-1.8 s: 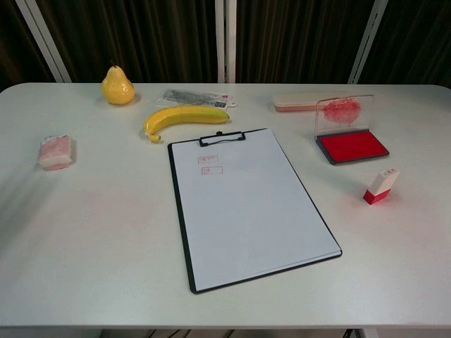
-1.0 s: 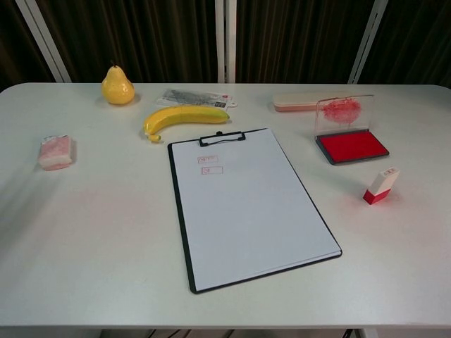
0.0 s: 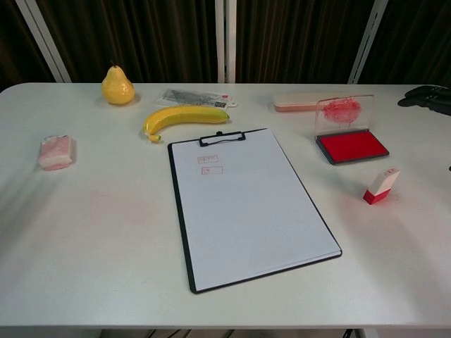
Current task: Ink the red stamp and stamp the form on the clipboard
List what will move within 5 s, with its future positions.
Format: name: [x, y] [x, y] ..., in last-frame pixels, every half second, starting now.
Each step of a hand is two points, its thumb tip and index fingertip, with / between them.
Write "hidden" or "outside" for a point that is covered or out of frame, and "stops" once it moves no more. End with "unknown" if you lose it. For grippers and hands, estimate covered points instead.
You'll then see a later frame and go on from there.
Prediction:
white and red stamp: [381, 186] [381, 186] [381, 186] [381, 186] [381, 185] [380, 184] [383, 178] [387, 152] [377, 130] [363, 136] [360, 122]
right robot hand: [450, 169]/[398, 104] [432, 182]/[381, 129] [399, 187]/[368, 157] [386, 190]/[368, 171] [384, 189]/[373, 175] [383, 187]/[375, 177] [385, 181]/[378, 170] [388, 154]/[381, 143] [376, 132]/[370, 121] [362, 139]/[356, 127] [360, 124]/[355, 113]

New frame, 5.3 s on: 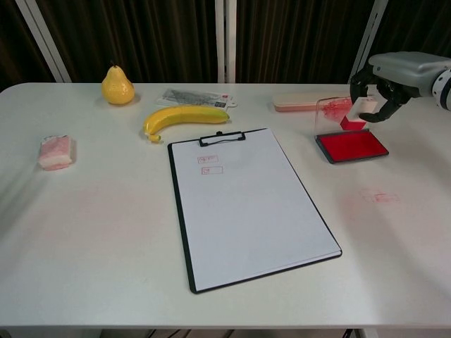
white and red stamp: [359, 113] [310, 108] [241, 143] [219, 159] [215, 166] [212, 169] [210, 171] [209, 172] [205, 160] [279, 104] [377, 151]
right robot hand: [359, 115]/[354, 104] [311, 111]/[304, 97] [241, 146]/[234, 131] [218, 162]/[213, 146] [214, 169]/[209, 152] [211, 172]/[206, 156] [209, 175]/[203, 157] [209, 178]/[202, 159] [204, 166]/[198, 146] [276, 111]/[271, 92] [376, 156]/[371, 142]

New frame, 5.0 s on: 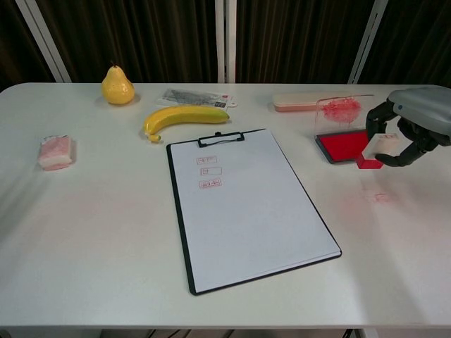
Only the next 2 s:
white and red stamp: [377, 151] [383, 185] stops
right robot hand: [376, 156]/[371, 142] [383, 189]/[377, 176] [383, 190]/[377, 177] [385, 187]/[375, 178] [394, 186]/[371, 166]

